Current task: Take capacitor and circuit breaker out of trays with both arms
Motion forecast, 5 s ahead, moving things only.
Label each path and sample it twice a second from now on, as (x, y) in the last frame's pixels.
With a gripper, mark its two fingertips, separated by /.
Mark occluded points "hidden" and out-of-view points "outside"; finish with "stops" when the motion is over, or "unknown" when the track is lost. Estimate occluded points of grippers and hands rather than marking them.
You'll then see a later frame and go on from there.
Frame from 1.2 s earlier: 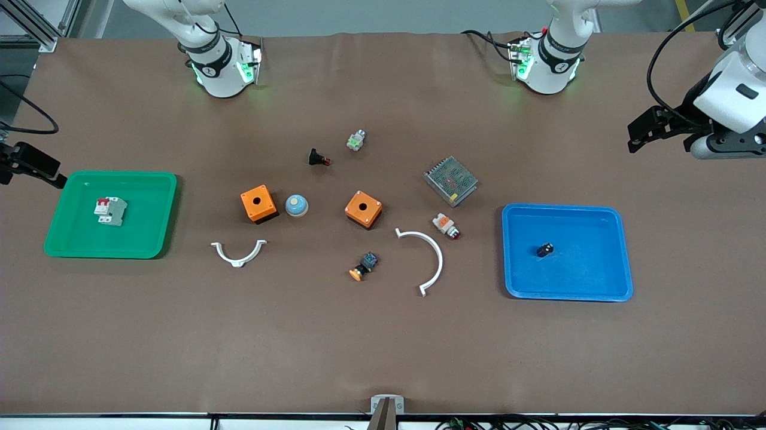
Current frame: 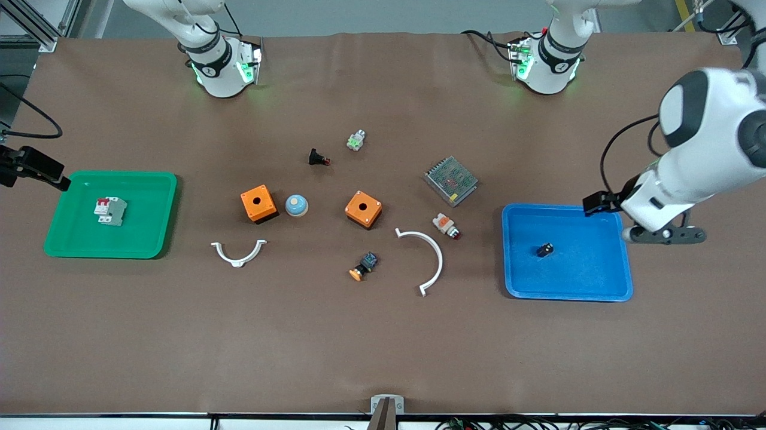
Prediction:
small black capacitor: (545, 250) (545, 250) (545, 250) (545, 250) (545, 250) (539, 239) (481, 213) (411, 190) (391, 186) (393, 190) (403, 195)
white and red circuit breaker: (110, 210) (110, 210) (110, 210) (110, 210) (111, 211) (113, 211) (109, 205) (112, 199) (180, 217) (240, 234) (269, 241)
robot's left gripper: (587, 213)/(628, 214) (559, 237)/(592, 237) (546, 243)/(571, 244) (541, 246)/(560, 247) (541, 248)/(553, 248) (541, 245)/(553, 245) (487, 214)/(500, 212) (415, 196)/(426, 192) (393, 186)/(403, 182) (399, 193)/(409, 188) (402, 202)/(421, 193)
robot's right gripper: (16, 182)/(65, 186) (41, 202)/(85, 207) (35, 219)/(71, 219) (70, 214)/(100, 214) (88, 210)/(116, 210) (100, 208)/(112, 208) (102, 203)/(114, 203) (95, 197)/(109, 198) (167, 212)/(182, 214) (233, 234)/(247, 236) (258, 241)/(271, 242)

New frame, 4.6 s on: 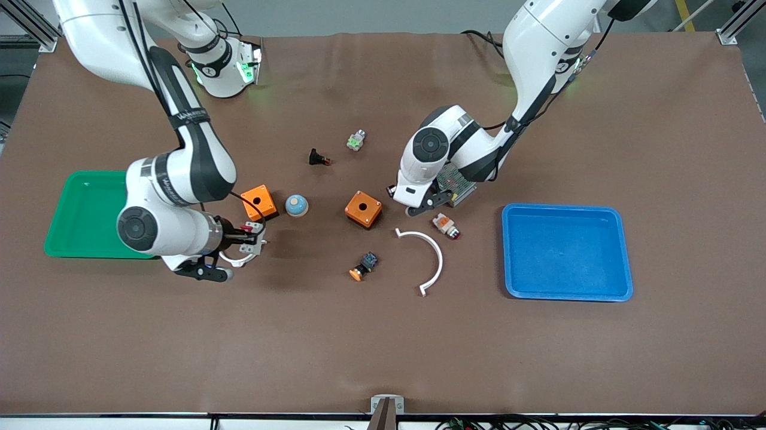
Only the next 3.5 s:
small black capacitor: (394, 191) (405, 196) stops
white and red circuit breaker: (251, 237) (274, 242) (280, 244) stops
robot's left gripper: (401, 194)/(411, 189) (404, 208)/(427, 197) (464, 230)/(498, 213) (560, 220)/(605, 208) (621, 186)/(672, 182) (641, 156)/(695, 154) (641, 154)/(695, 152) (637, 151)/(687, 150)
robot's right gripper: (241, 236)/(254, 238) (263, 240)/(276, 242) (268, 241)/(284, 243) (229, 219)/(263, 224) (140, 174)/(177, 177) (72, 153)/(112, 155) (27, 149)/(73, 152) (31, 159)/(76, 161)

